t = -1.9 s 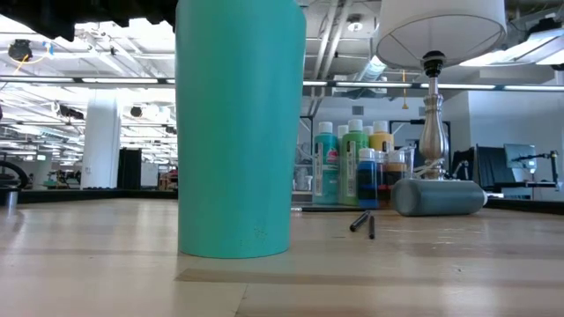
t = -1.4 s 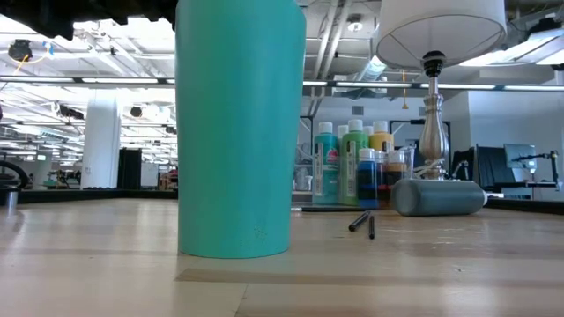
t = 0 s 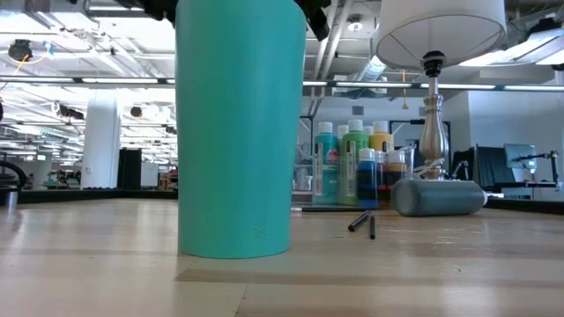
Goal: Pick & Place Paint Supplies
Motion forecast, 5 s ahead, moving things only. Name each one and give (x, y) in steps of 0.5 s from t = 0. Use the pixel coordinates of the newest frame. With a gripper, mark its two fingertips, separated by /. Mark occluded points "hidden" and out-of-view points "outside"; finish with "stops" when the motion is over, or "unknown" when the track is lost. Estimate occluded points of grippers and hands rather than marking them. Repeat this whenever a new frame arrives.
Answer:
small blue paint bottle: hidden hidden hidden hidden hidden hidden hidden hidden hidden (323, 88) (329, 105)
robot's left gripper: (233, 10)/outside outside (262, 5)/outside outside outside (275, 10)/outside (273, 11)/outside (272, 12)/(271, 10) (278, 15)/(278, 13) (325, 59)/(326, 58) (339, 85)/(340, 84)
robot's right gripper: (237, 20)/(245, 30) (242, 28)/(249, 37) (241, 32)/(249, 41) (241, 32)/(249, 41) (242, 33)/(250, 42) (244, 37)/(252, 46) (245, 38)/(252, 46) (246, 37)/(258, 50) (314, 26)/(329, 40) outside/(385, 1) (424, 41)/(419, 57)

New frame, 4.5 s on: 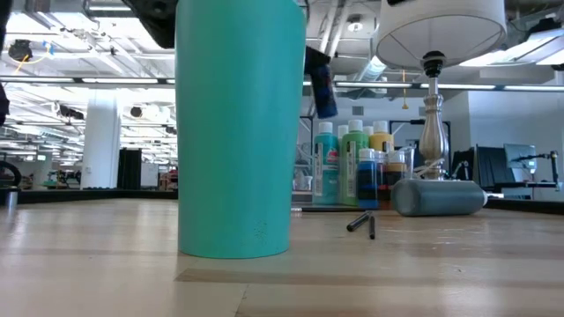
small blue paint bottle: (323, 88) (329, 105) (336, 122) (339, 135) (340, 145) (341, 155) (342, 163) (343, 163) (342, 158) (336, 171) (337, 173)
robot's left gripper: (325, 59)/(326, 58) (339, 85)/(340, 84) (339, 86)/(341, 85) (344, 117)/(345, 116) (347, 122)/(349, 122) (345, 134)/(347, 134) (346, 140)/(347, 140) (345, 138)/(347, 138) (345, 135)/(347, 134) (341, 149)/(343, 149) (343, 149)/(345, 149)
robot's right gripper: outside/(385, 1) (424, 41)/(419, 57) outside outside outside outside outside outside outside outside outside

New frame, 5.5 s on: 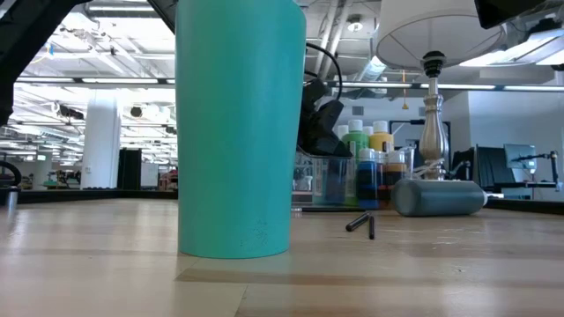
robot's left gripper: (342, 152)/(344, 151) (337, 157)/(340, 157) (335, 160)/(341, 158) (331, 163)/(341, 161) (327, 159)/(337, 157) (328, 158)/(337, 156) (327, 140)/(335, 137) (312, 149)/(318, 146) (320, 141)/(325, 138) (324, 126)/(329, 122) (320, 65)/(323, 57)
robot's right gripper: outside outside outside outside outside outside outside outside outside/(441, 2) outside/(443, 7) outside/(435, 20)

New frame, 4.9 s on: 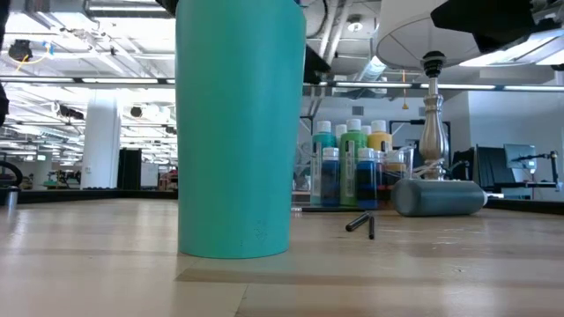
gray paint bottle with white cap: (440, 197) (440, 197) (440, 197) (440, 197) (440, 197) (440, 197) (437, 197) (429, 197) (408, 197) (400, 197) (398, 197)
thin black paintbrush: (372, 226) (372, 226) (372, 226) (372, 226) (372, 226) (372, 226) (372, 226) (372, 226) (393, 227) (403, 227) (405, 227)
robot's left gripper: (322, 77)/(326, 70) (307, 50)/(307, 38) (292, 56)/(293, 50) (317, 53)/(320, 45) (322, 58)/(325, 50) (320, 55)/(321, 46) (314, 63)/(313, 55) (313, 63)/(313, 55) (314, 62)/(313, 53) (317, 49)/(312, 37) (316, 49)/(312, 37)
robot's right gripper: outside/(438, 18) outside/(421, 23) outside/(417, 26) (418, 43)/(407, 71) (416, 127)/(437, 135) (436, 161)/(464, 164) (446, 172)/(476, 174) (432, 180)/(461, 184) (402, 173)/(428, 182) (387, 165)/(410, 176) (418, 118)/(434, 144)

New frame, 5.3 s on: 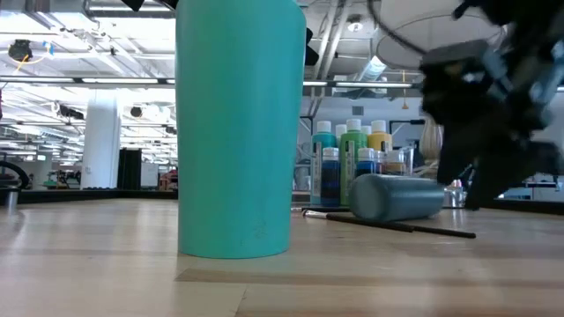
gray paint bottle with white cap: (397, 197) (395, 197) (392, 197) (389, 197) (390, 197) (383, 196) (377, 196) (370, 196) stops
robot's left gripper: (316, 47)/(311, 35) (316, 48)/(311, 35) (318, 97)/(320, 95) (344, 129)/(348, 125) (348, 130)/(351, 127) (346, 133)/(349, 130) (337, 142)/(340, 141) (312, 132)/(312, 129) (282, 107)/(281, 102) (301, 107)/(302, 101) (327, 142)/(329, 139)
robot's right gripper: (440, 181)/(467, 203) (351, 187)/(374, 211) (367, 90)/(384, 113) (426, 113)/(441, 128) (412, 156)/(427, 170) (409, 187)/(425, 198) (364, 200)/(379, 213) (326, 155)/(338, 175) (360, 191)/(374, 205) (349, 186)/(364, 199) (343, 190)/(359, 201)

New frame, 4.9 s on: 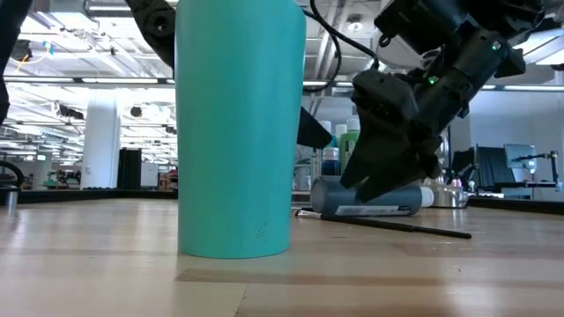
gray paint bottle with white cap: (371, 196) (364, 195) stops
robot's left gripper: (324, 137)/(326, 134) (326, 149)/(328, 146) (308, 167)/(308, 165) (298, 173)/(300, 173) (295, 173)/(297, 174) (309, 165)/(309, 164) (318, 156)/(318, 154) (318, 155)/(319, 154) (317, 156)/(318, 155) (315, 159)/(315, 158) (307, 168)/(307, 168)
robot's right gripper: (344, 185)/(360, 197) (328, 201)/(345, 212) (329, 200)/(345, 211) (331, 201)/(347, 212) (331, 201)/(347, 212) (321, 191)/(337, 204) (312, 182)/(327, 195) (363, 178)/(383, 186) (415, 179)/(441, 181) (412, 201)/(438, 200) (403, 209)/(430, 210)

